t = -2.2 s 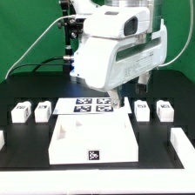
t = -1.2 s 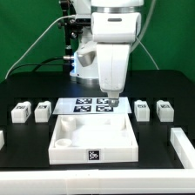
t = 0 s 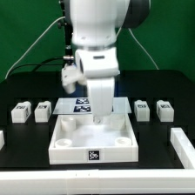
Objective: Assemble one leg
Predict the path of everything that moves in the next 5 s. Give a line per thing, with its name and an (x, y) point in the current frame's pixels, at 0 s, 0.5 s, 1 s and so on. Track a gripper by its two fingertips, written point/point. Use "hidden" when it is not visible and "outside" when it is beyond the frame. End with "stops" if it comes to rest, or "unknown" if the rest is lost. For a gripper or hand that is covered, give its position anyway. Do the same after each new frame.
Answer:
white square tabletop: (94, 140) (94, 140) (96, 142) (100, 143) (111, 146) (127, 150) (136, 152) stops
gripper: (97, 124)/(92, 109) (93, 130)/(90, 116) (92, 124)/(91, 122) (91, 123)/(91, 122) (97, 125)/(97, 123) (122, 132)/(122, 130) (130, 133)/(130, 131) (130, 136)/(128, 129) (131, 141)/(127, 124) (130, 142)/(126, 124) (133, 123)/(134, 108)

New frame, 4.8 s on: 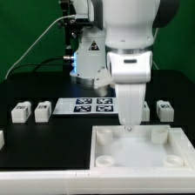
white table leg with markers: (165, 111) (165, 111) (165, 111) (165, 111) (165, 111) (165, 111) (165, 111) (166, 111) (168, 111) (169, 111) (170, 99)
gripper: (129, 132)/(128, 116) (149, 116)/(161, 104) (152, 112)/(176, 104) (161, 109)/(189, 104) (161, 105)/(188, 101) (161, 105)/(188, 102) (160, 107)/(186, 104) (158, 110)/(182, 107) (165, 109)/(176, 108) (165, 109)/(176, 108) (165, 96)/(177, 95)

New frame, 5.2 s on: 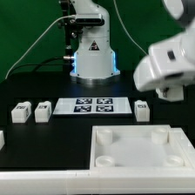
white table leg with markers: (170, 91) (162, 73) (162, 77) (163, 74) (165, 88) (167, 102) (175, 117) (176, 127) (176, 134) (176, 138) (176, 139)
gripper: (165, 86)/(177, 84) (155, 68)/(169, 66) (156, 72)/(170, 70) (152, 65)/(168, 63) (157, 65)/(173, 64) (157, 95)/(172, 92) (165, 110)/(181, 106) (163, 120)/(178, 115) (165, 125)/(180, 121) (163, 134)/(179, 129) (164, 132)/(179, 129)

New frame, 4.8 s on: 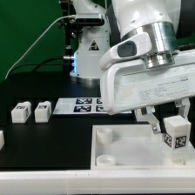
white table leg with markers: (176, 139) (174, 139) (172, 139) (171, 139) (172, 139) (176, 139) (177, 139) (175, 137) (174, 137) (172, 140) (172, 140)
gripper: (164, 132)/(179, 129) (156, 134)/(186, 127) (154, 135)/(188, 126) (154, 135)/(188, 126) (161, 124)/outside (168, 132)/outside (163, 140)/outside (170, 137)/(186, 130) (168, 138)/(184, 131) (163, 138)/(183, 136) (165, 137)/(182, 139)

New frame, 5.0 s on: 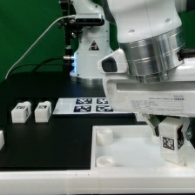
white table leg with markers: (172, 140) (173, 140) (173, 140) (174, 141) (175, 141) (175, 141) stops
gripper: (165, 137)/(182, 139) (169, 134)/(174, 140) (165, 131)/(192, 138) (163, 134)/outside (154, 143)/(193, 132) (163, 139)/(183, 136) (162, 138)/(180, 140) (171, 135)/(175, 141) (166, 132)/(188, 141) (159, 136)/outside (163, 141)/outside

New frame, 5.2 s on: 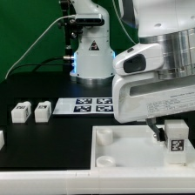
gripper: (167, 140)/outside (167, 138)/(186, 139) (173, 137)/(184, 143) (177, 137)/(185, 144) (161, 137)/outside (156, 141)/outside (163, 142)/outside (166, 139)/(184, 141) (171, 138)/(176, 145) (171, 137)/(175, 148) (166, 135)/(192, 145)

